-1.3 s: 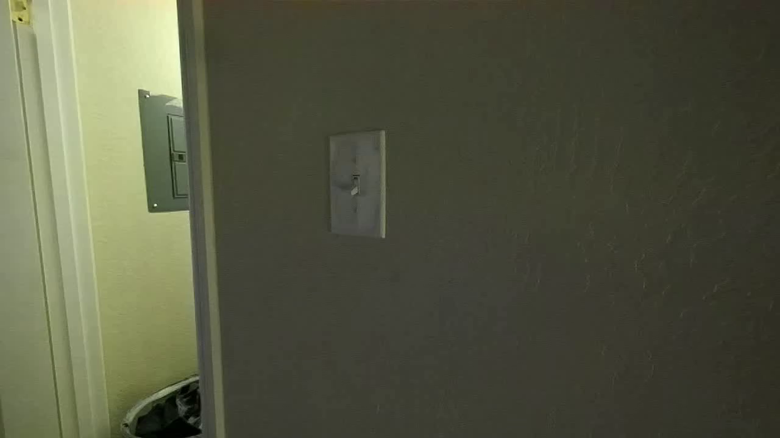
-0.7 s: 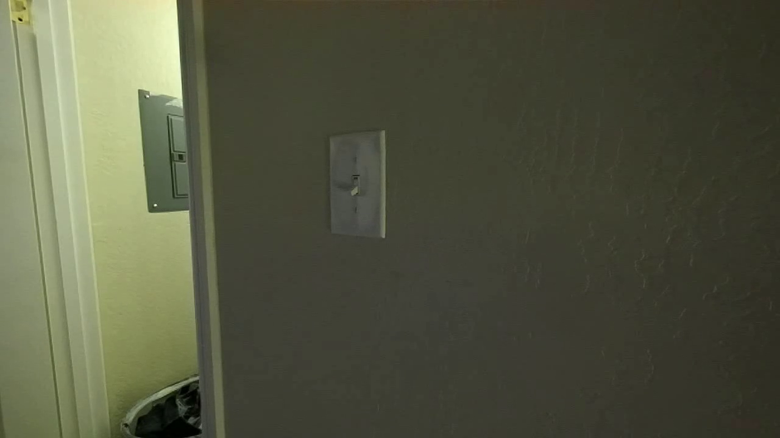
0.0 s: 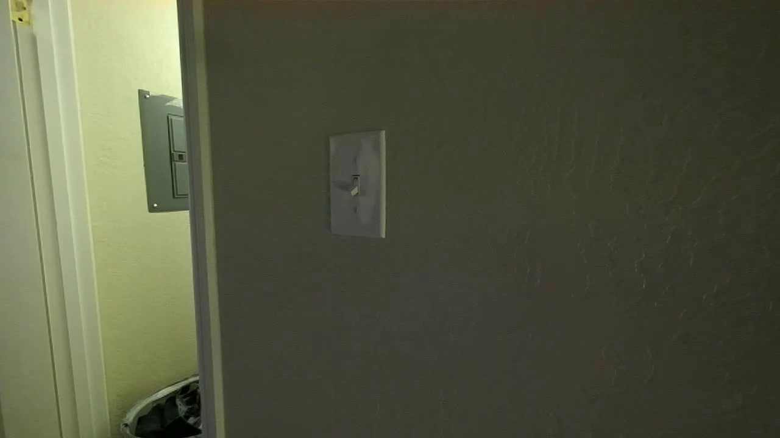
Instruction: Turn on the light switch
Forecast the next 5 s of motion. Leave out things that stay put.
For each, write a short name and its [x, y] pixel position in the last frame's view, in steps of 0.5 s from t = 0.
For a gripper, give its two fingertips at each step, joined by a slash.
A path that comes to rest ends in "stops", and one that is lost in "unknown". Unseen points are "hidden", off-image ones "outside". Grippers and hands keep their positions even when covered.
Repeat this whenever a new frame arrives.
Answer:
black robot gripper: outside [194, 241]/[167, 225] [200, 247]/[171, 230] [262, 249]/[224, 235] [318, 234]/[280, 228] [355, 213]/[324, 213] [375, 208]/[342, 208] [369, 209]/[347, 209] [357, 207]/[350, 207] [359, 189]/[353, 191] [361, 172]/[356, 174]

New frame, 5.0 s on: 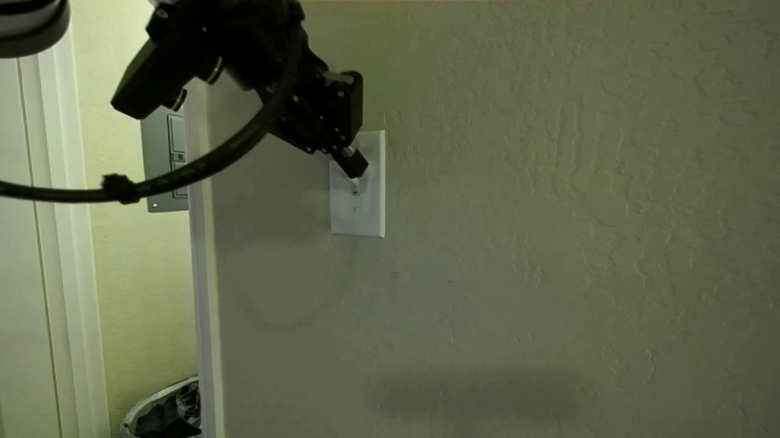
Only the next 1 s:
black robot gripper: [361, 172]/[356, 174] [283, 250]/[277, 249] [202, 301]/[180, 285]

